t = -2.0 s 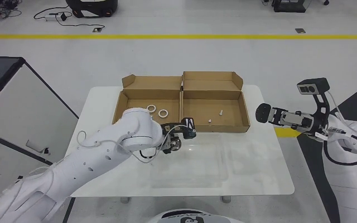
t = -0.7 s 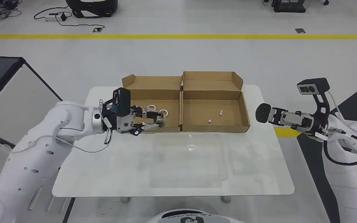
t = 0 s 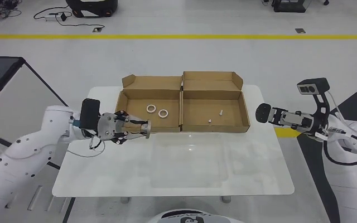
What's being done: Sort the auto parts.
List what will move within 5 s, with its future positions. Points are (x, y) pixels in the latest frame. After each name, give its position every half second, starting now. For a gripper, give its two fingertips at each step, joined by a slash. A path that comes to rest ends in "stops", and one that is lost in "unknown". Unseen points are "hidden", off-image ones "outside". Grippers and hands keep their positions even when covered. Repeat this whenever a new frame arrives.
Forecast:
metal flange hub: (147, 129) (146, 130) (146, 130) (146, 130) (145, 127) (143, 121) (130, 117) (112, 115) (94, 115) (114, 111) (107, 110)
robot's left gripper: (146, 123)/(145, 132) (145, 125)/(145, 134) (145, 125)/(145, 134) (145, 125)/(145, 134) (145, 125)/(145, 134) (145, 118)/(144, 128) (127, 103)/(125, 115) (112, 106)/(110, 121) (94, 106)/(91, 123) (113, 104)/(112, 117) (90, 99)/(87, 114)

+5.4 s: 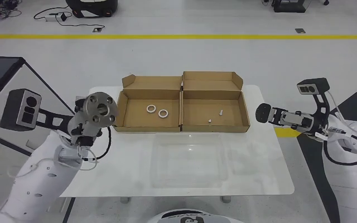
metal flange hub: (101, 110) (120, 116) (112, 117) (122, 113) (146, 91) (163, 85) (164, 93) (152, 98) (143, 106) (140, 111) (139, 113)
robot's left gripper: (100, 102)/(98, 116) (119, 107)/(118, 121) (111, 108)/(110, 123) (121, 106)/(120, 120) (143, 86)/(144, 97) (164, 79)/(166, 87) (165, 89)/(167, 95) (147, 94)/(149, 99) (142, 103)/(143, 108) (140, 106)/(140, 111) (138, 109)/(139, 113)

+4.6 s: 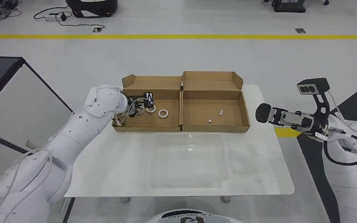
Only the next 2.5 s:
robot's left gripper: (138, 107)/(138, 112) (139, 107)/(139, 115) (138, 89)/(141, 116) (152, 84)/(155, 116) (127, 85)/(137, 124) (114, 85)/(127, 126)

